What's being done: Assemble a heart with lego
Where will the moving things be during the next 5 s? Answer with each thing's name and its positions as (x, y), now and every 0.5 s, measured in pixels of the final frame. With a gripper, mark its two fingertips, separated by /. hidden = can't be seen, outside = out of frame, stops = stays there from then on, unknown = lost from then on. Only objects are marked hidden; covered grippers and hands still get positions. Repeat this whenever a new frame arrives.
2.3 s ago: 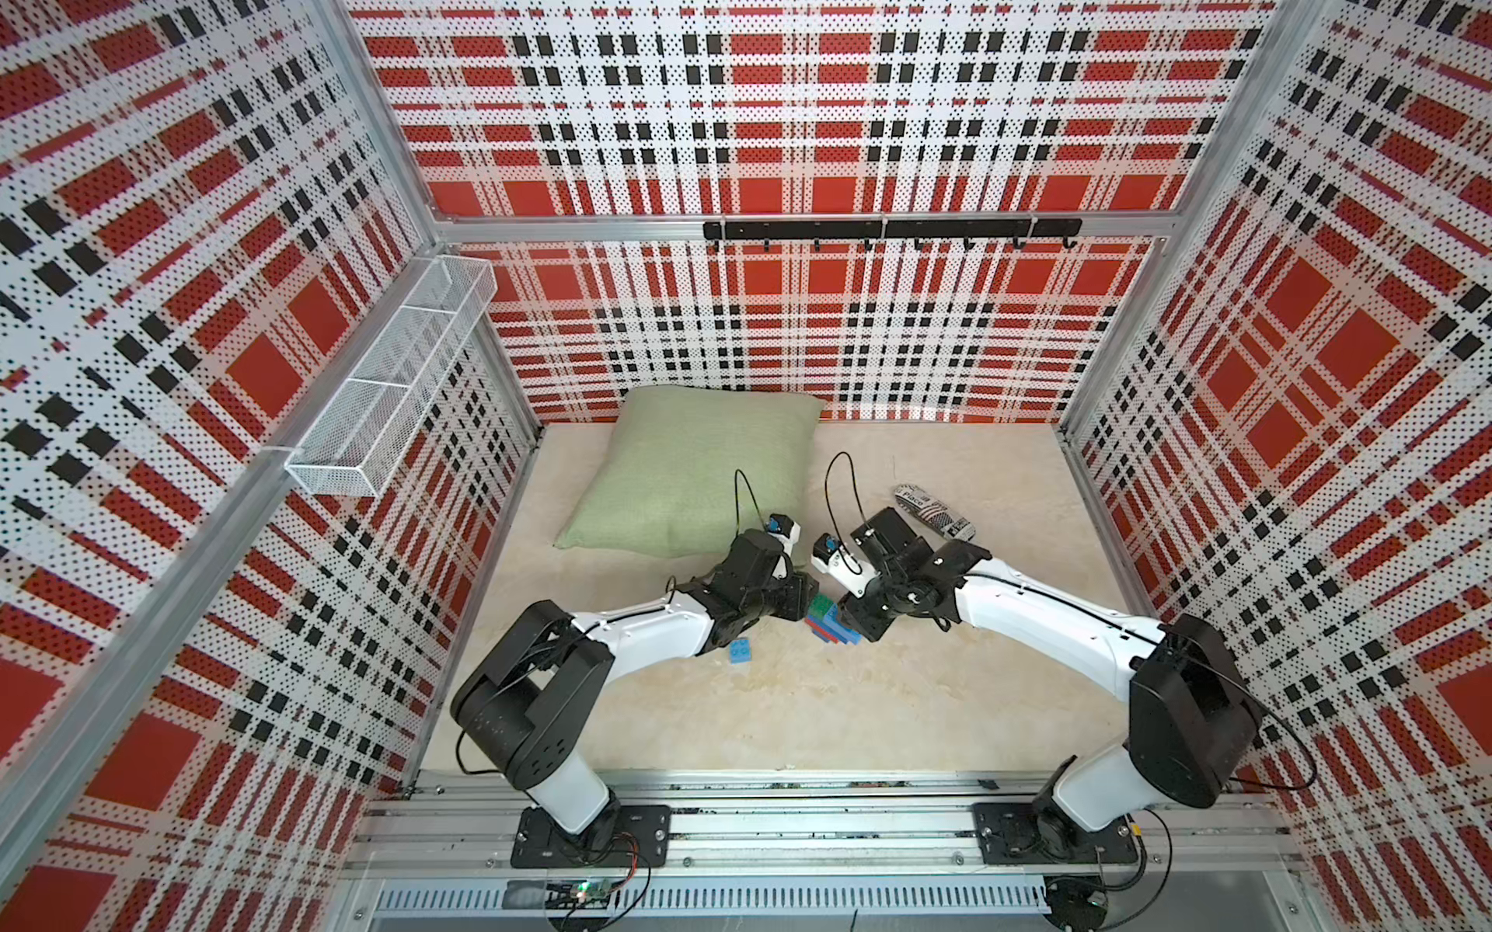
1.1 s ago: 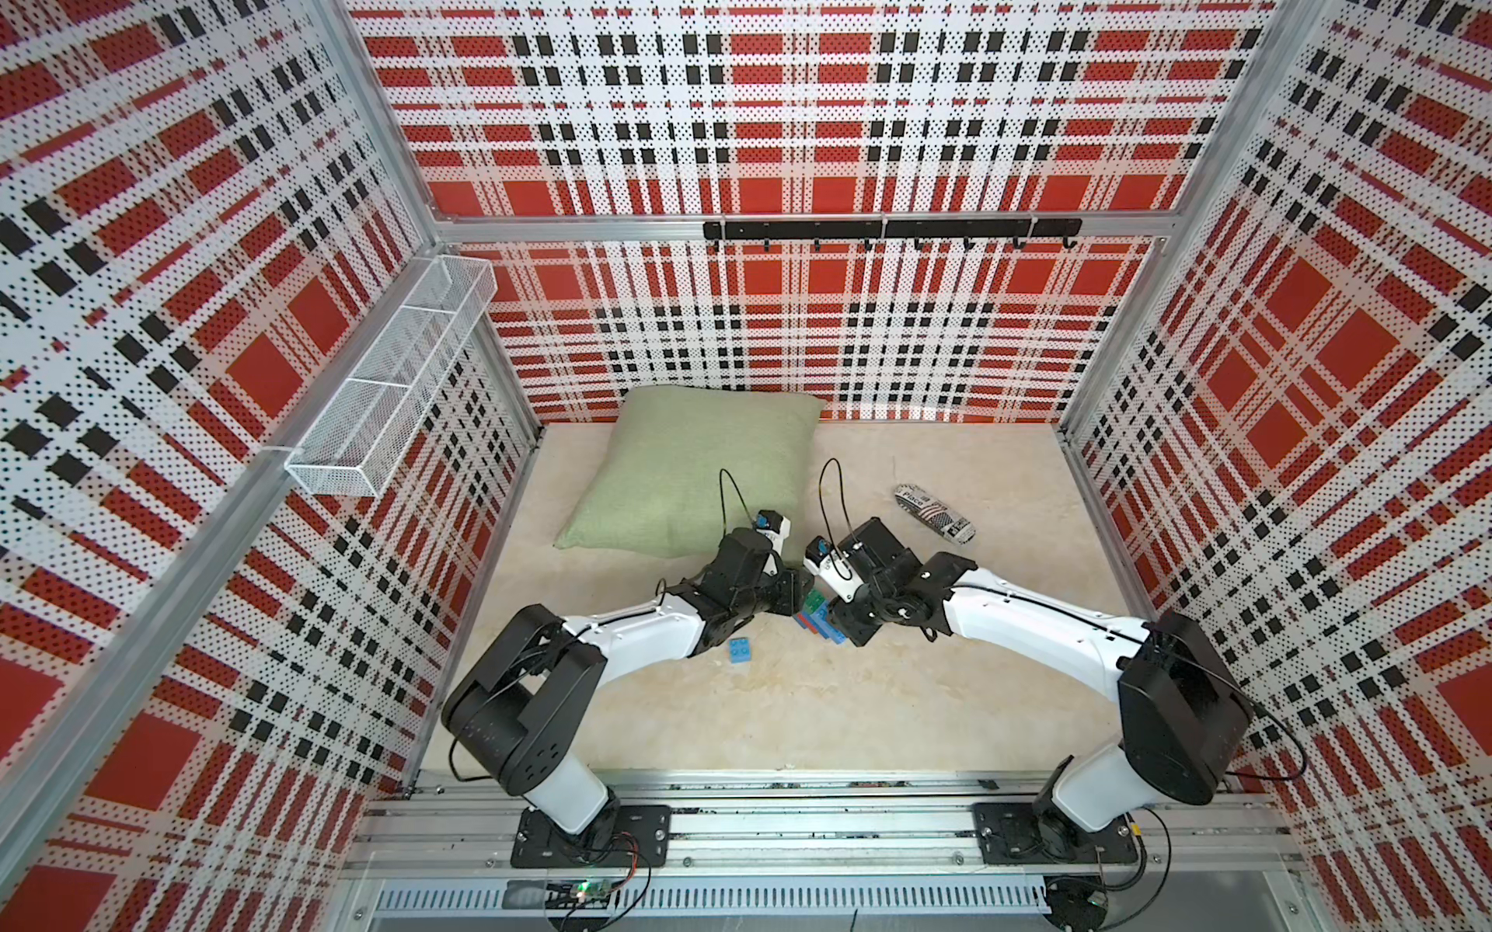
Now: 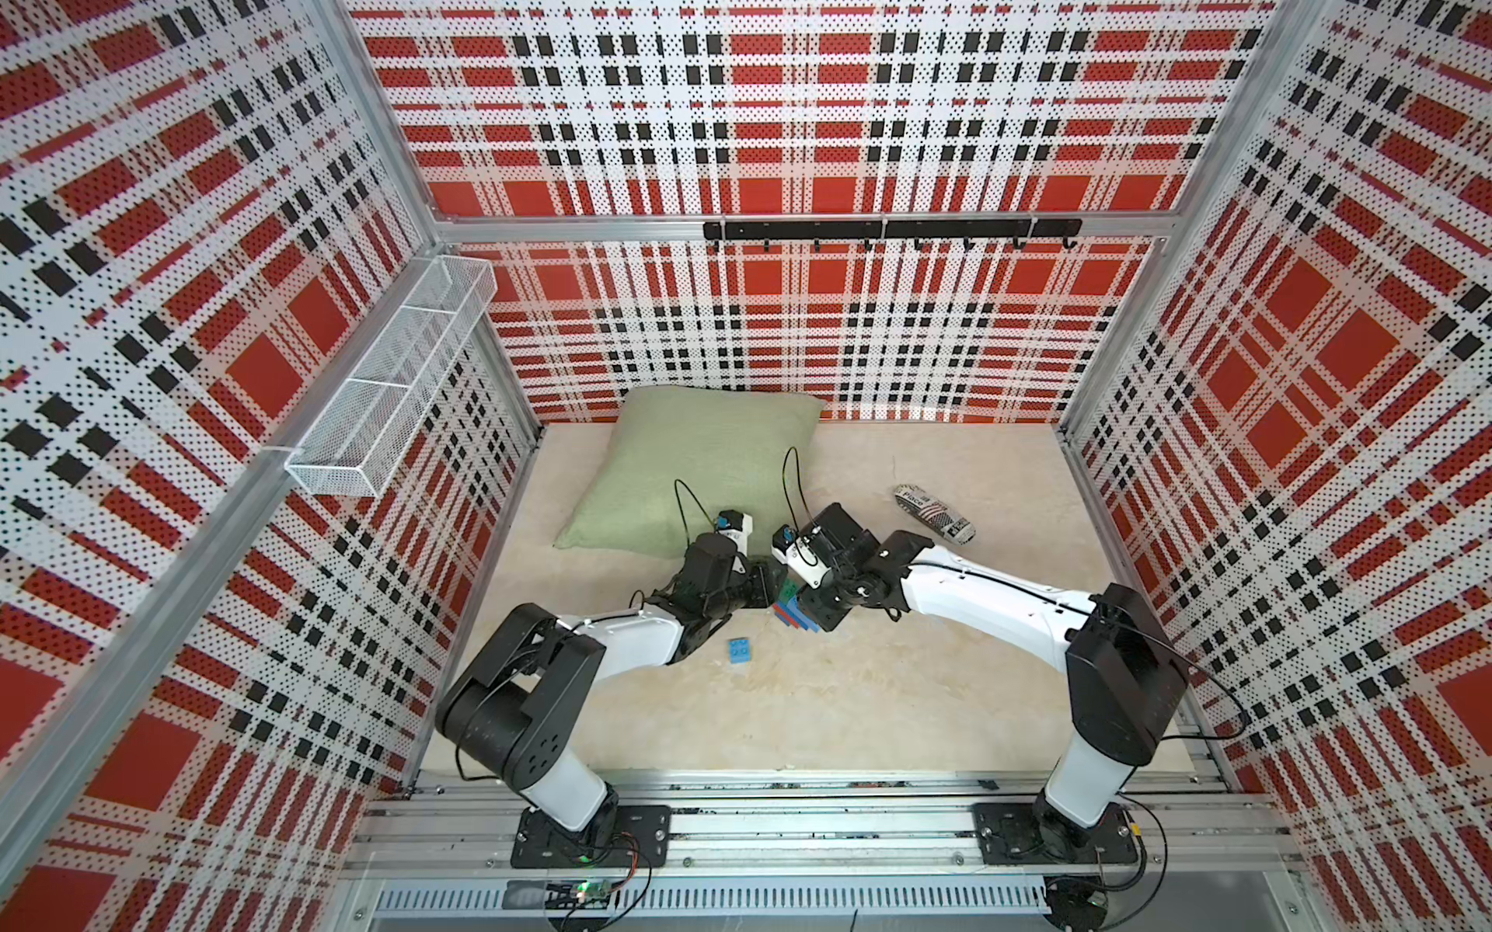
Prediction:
robot's left gripper: (766, 573)/(787, 572) (761, 570)/(781, 568) (768, 571)/(788, 569) (773, 582)/(793, 580) (770, 589)/(791, 587) (764, 583)/(786, 581) (749, 586)/(776, 584) (723, 625)/(766, 624) (717, 660)/(756, 662) (732, 647)/(751, 649) (775, 595)/(794, 598)
robot's right gripper: (802, 610)/(814, 597) (795, 607)/(807, 594) (801, 608)/(814, 595) (807, 615)/(825, 598) (817, 624)/(832, 609) (828, 633)/(842, 620) (831, 640)/(850, 623) (825, 632)/(852, 608) (827, 618)/(857, 593) (827, 616)/(854, 594) (813, 633)/(840, 602)

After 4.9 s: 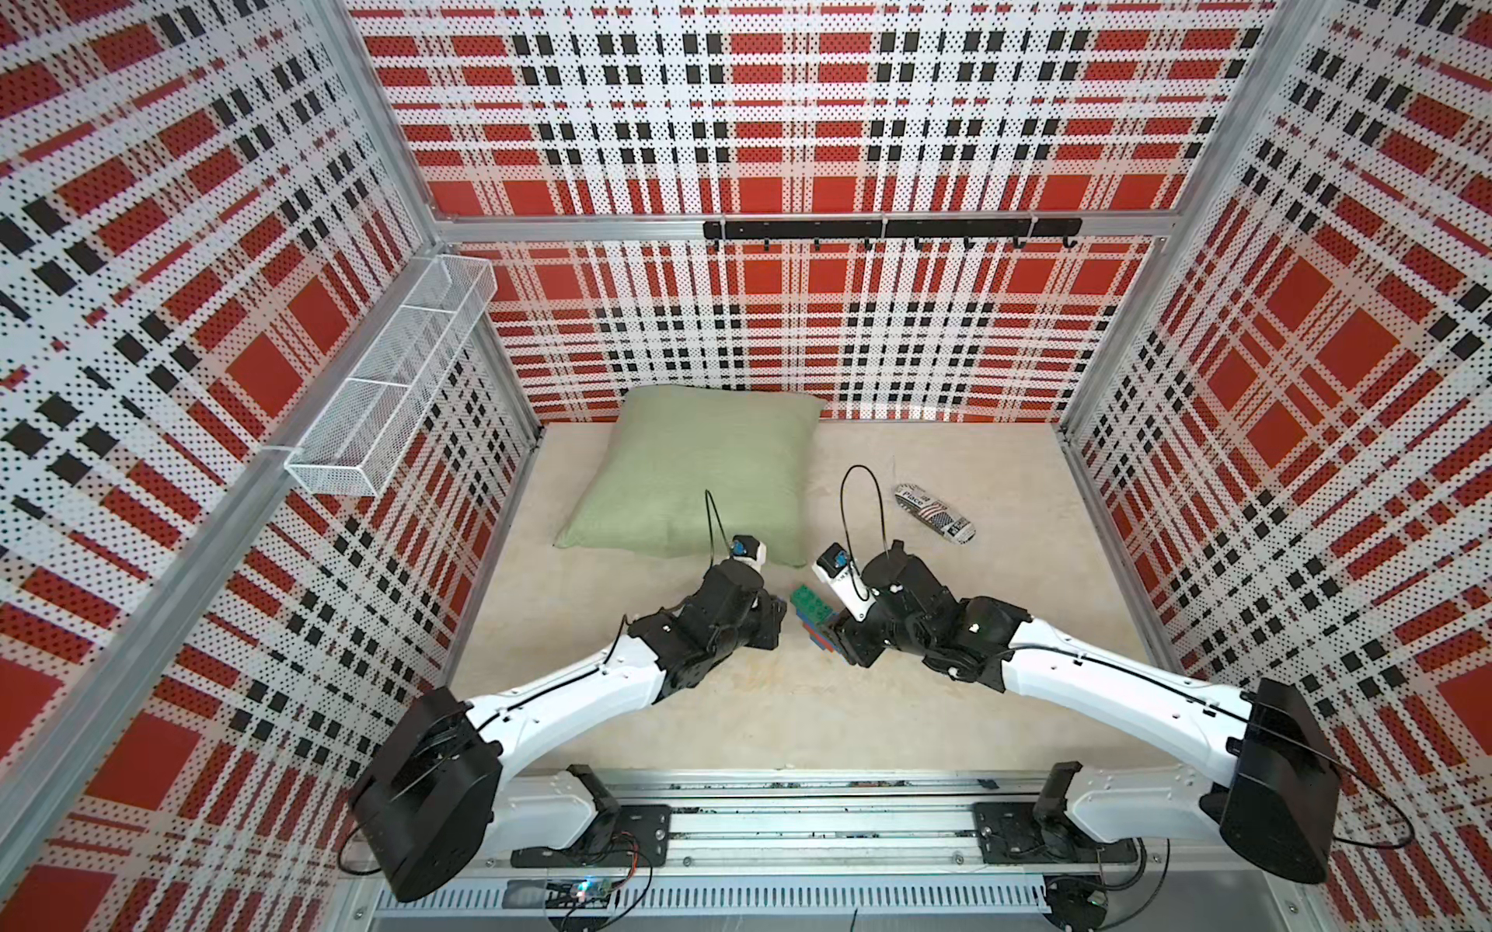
robot's left gripper: (765, 606)/(784, 608) (794, 576)/(813, 581) (804, 594)/(822, 604) (805, 593)/(822, 604) (800, 590)/(826, 607) (784, 579)/(818, 596) (783, 563)/(818, 573) (782, 573)/(815, 582) (782, 580)/(813, 589) stops

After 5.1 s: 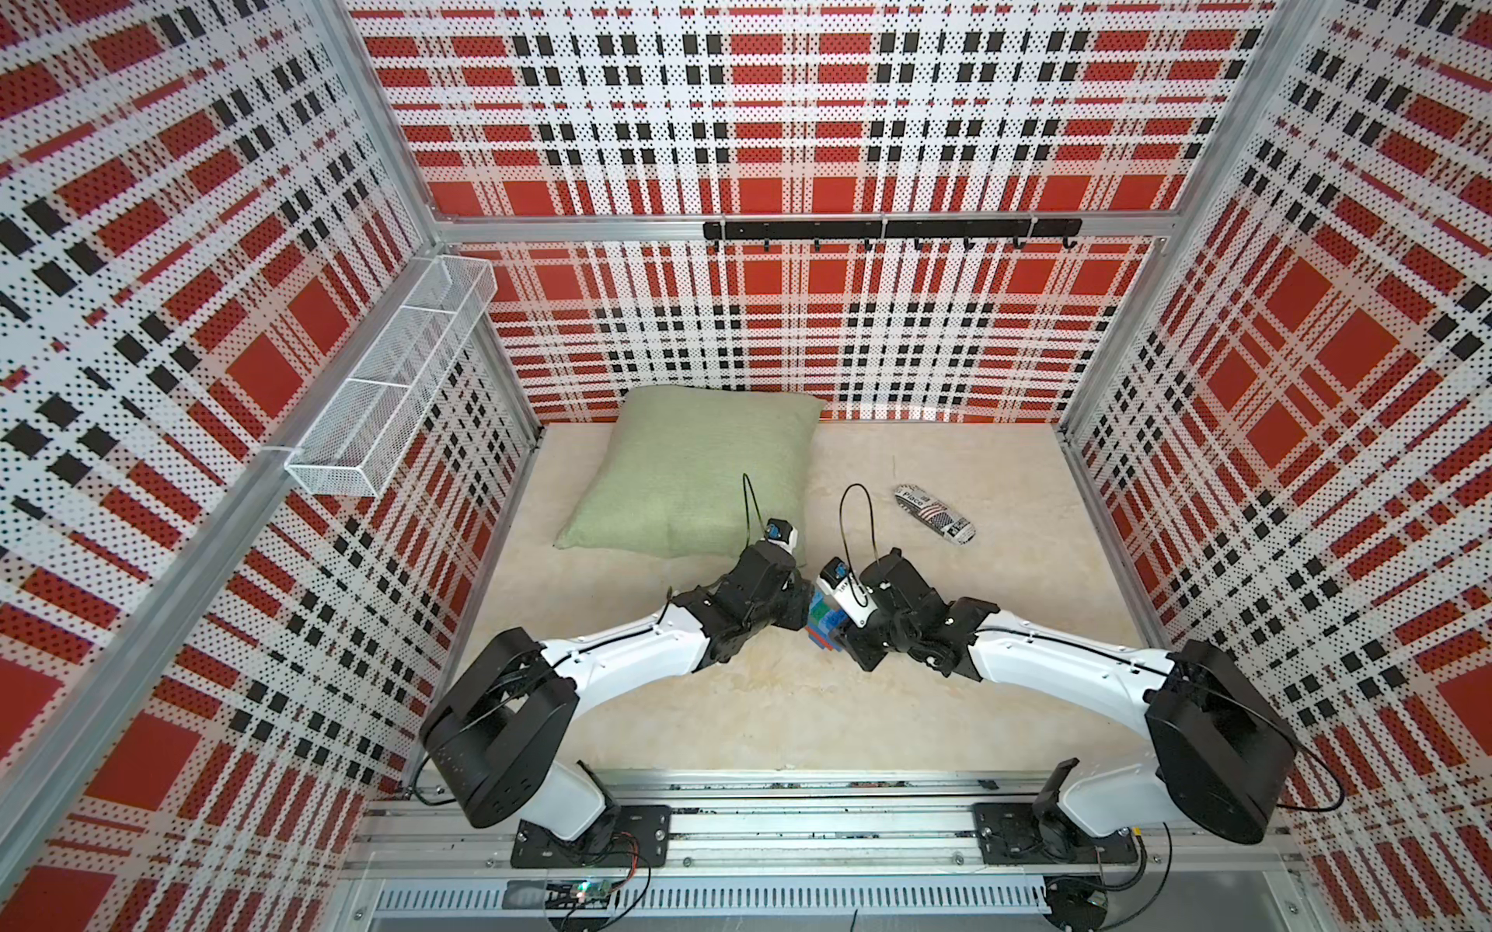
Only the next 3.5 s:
robot's left gripper: (781, 590)/(812, 596) (782, 593)/(812, 597) (781, 594)/(810, 595) (779, 588)/(814, 590) (746, 539)/(784, 539) (699, 551)/(738, 545) (571, 576)/(627, 548) (555, 569)/(612, 548)
robot's right gripper: (833, 635)/(846, 621) (833, 635)/(847, 621) (832, 633)/(845, 620) (832, 632)/(845, 618) (823, 627)/(838, 616) (829, 625)/(840, 624) (849, 580)/(891, 583) (969, 561)/(1026, 565)

